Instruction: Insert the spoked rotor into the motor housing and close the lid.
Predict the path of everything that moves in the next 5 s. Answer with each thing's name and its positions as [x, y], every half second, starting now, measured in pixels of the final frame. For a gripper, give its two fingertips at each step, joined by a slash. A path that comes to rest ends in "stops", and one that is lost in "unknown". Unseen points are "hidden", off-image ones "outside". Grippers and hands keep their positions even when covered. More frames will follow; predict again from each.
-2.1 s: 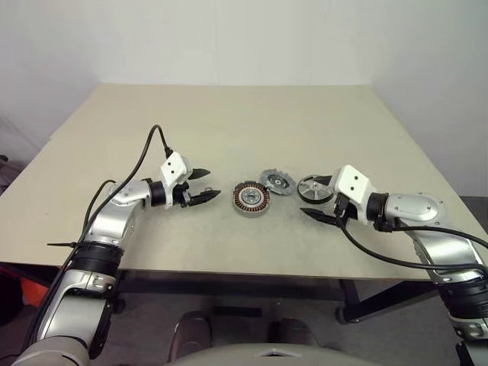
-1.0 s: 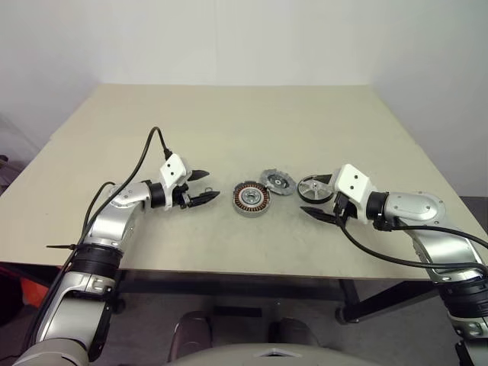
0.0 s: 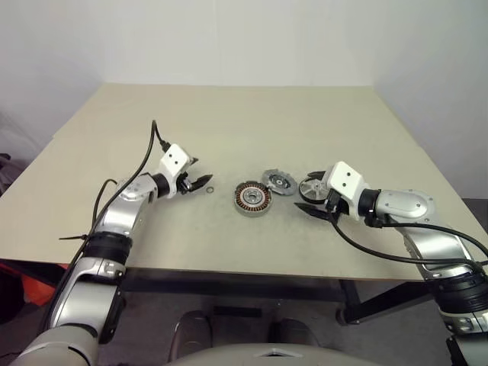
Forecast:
small metal ring: [209, 190] [209, 190] [209, 190] [209, 190] [204, 188] [196, 184] [208, 178] [238, 178] [254, 193] [258, 196] [257, 197]
left gripper: [213, 175]/[199, 159] [216, 185]/[203, 171] [217, 197]/[205, 183] [219, 194]/[206, 182] [211, 191]/[202, 182] [199, 185]/[196, 183] [210, 179]/[208, 177] [240, 179]/[237, 175] [255, 193]/[253, 189] [259, 196]/[257, 191] [260, 200]/[255, 185]
right gripper: [294, 203]/[307, 175] [292, 202]/[305, 174] [292, 201]/[306, 173] [293, 200]/[307, 172] [293, 197]/[308, 171] [294, 193]/[309, 167] [293, 195]/[308, 168] [293, 207]/[308, 179] [299, 207]/[316, 180] stops

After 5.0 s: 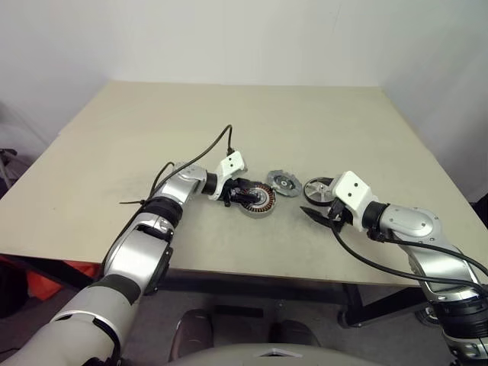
spoked rotor: [322, 191] [322, 191] [322, 191] [322, 191] [319, 191] [317, 190] [317, 190] [317, 190] [313, 189] [308, 188] [289, 174]
left gripper: [260, 200]/[255, 185] [253, 170]/[246, 160] [239, 176]/[230, 167] [239, 180]/[230, 172] [237, 180]/[228, 172] [237, 183]/[229, 174] [245, 195]/[239, 182] [247, 199]/[242, 185] [247, 196]/[242, 183] [247, 193]/[242, 180] [244, 193]/[240, 180]
right gripper: [300, 207]/[316, 180] [294, 201]/[311, 174] [258, 191]/[261, 188] [252, 194]/[256, 191] [260, 188]/[263, 184] [280, 183]/[283, 179] [331, 186]/[335, 182] [337, 181]/[339, 179] [323, 185]/[325, 185] [308, 188]/[310, 191] [290, 174]/[292, 178]

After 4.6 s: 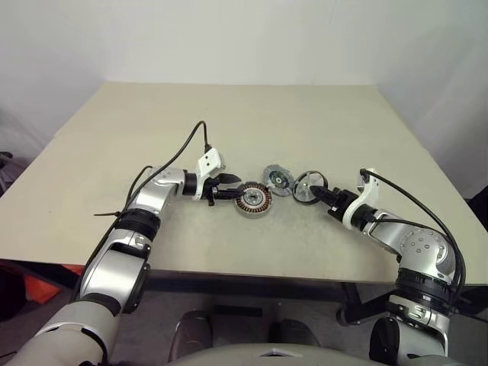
motor housing with copper coils: [252, 200] [254, 200] [255, 201] [255, 201] [255, 201] [257, 201] [266, 202] [270, 205] stops
spoked rotor: [310, 188] [283, 171] [266, 171] [260, 188] [255, 193] [257, 194] [265, 195] [270, 199] [271, 203] stops
grey motor lid: [278, 181] [280, 182] [281, 182] [281, 182] [281, 182] [283, 182] [288, 183] [296, 188] stops
left gripper: [246, 193]/[242, 180] [243, 192]/[240, 179] [240, 190]/[237, 177] [237, 188]/[233, 175] [236, 189]/[232, 176] [234, 189]/[231, 177] [236, 189]/[232, 177] [238, 192]/[234, 180] [239, 197]/[235, 184] [240, 200]/[237, 187] [240, 202]/[237, 189]
right gripper: [310, 188]/[312, 191] [285, 171]/[287, 174] [269, 170]/[271, 174] [263, 186]/[265, 190] [257, 190]/[260, 194] [263, 185]/[265, 189] [272, 185]/[274, 188] [277, 202]/[280, 203] [283, 218]/[290, 210] [276, 197]/[288, 189] [263, 200]/[275, 191]

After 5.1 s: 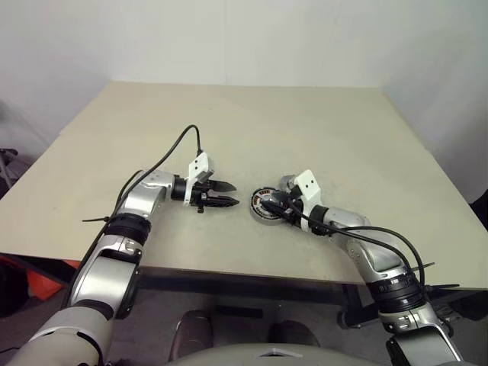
motor housing with copper coils: [270, 206] [270, 206] [270, 206] [269, 205] [265, 201] [260, 197] [252, 195] [241, 193] [234, 194] [228, 197] [227, 197]
spoked rotor: [270, 203] [270, 203] [270, 203] [269, 202] [265, 198] [262, 194] [253, 192] [242, 191] [234, 191] [228, 195] [227, 195]
grey motor lid: [297, 190] [297, 190] [297, 190] [296, 189] [297, 198] [298, 207] [292, 209] [277, 201] [267, 194] stops
left gripper: [239, 202]/[236, 189] [242, 204]/[239, 190] [243, 205]/[241, 191] [242, 206]/[239, 193] [237, 203]/[234, 190] [232, 200]/[228, 187] [222, 199]/[218, 186] [212, 200]/[207, 188] [213, 202]/[209, 190] [212, 203]/[207, 191] [208, 205]/[203, 193]
right gripper: [260, 202]/[271, 193] [272, 215]/[275, 195] [281, 223]/[278, 195] [287, 233]/[281, 204] [277, 223]/[276, 199] [268, 213]/[272, 194] [262, 210]/[264, 190] [259, 211]/[252, 189] [251, 211]/[244, 191] [243, 213]/[233, 194] [237, 197]/[231, 180]

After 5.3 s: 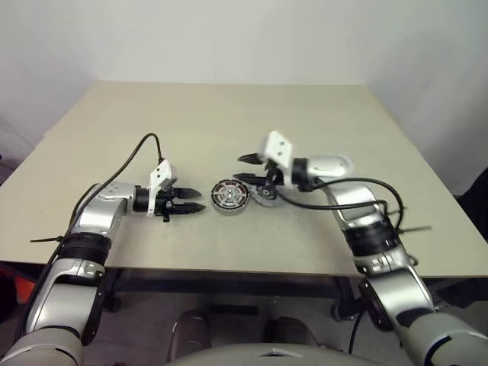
grey motor lid: [266, 192] [269, 192] [268, 192] [267, 191] [259, 189] [232, 191] [231, 191] [231, 192] stops
right gripper: [233, 175]/[237, 159] [251, 177]/[258, 170] [258, 181]/[263, 183] [262, 182]/[267, 193] [252, 170]/[259, 184] [223, 152]/[229, 153] [216, 176]/[231, 161] [215, 192]/[233, 171] [219, 196]/[236, 177] [220, 199]/[235, 181] [221, 200]/[235, 181]

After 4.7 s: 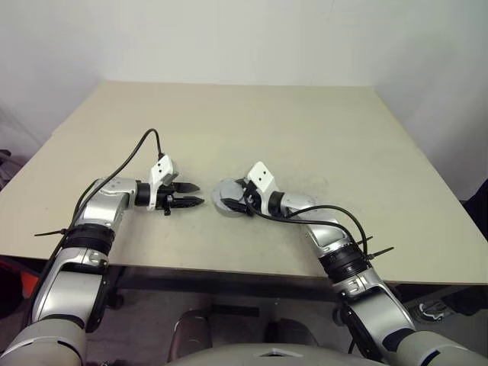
left gripper: [204, 201]/[200, 189] [204, 201]/[200, 189] [205, 204]/[201, 191] [205, 204]/[201, 191] [205, 205]/[201, 193] [205, 205]/[201, 193] [210, 201]/[207, 192] [217, 197]/[215, 191] [223, 194]/[221, 191] stops
right gripper: [220, 200]/[235, 181] [222, 201]/[236, 181] [224, 204]/[238, 183] [223, 200]/[237, 181] [223, 199]/[238, 181] [223, 200]/[238, 181] [224, 200]/[238, 181] [224, 200]/[238, 181] [224, 200]/[239, 181] [236, 186]/[253, 174] [247, 173]/[268, 168]

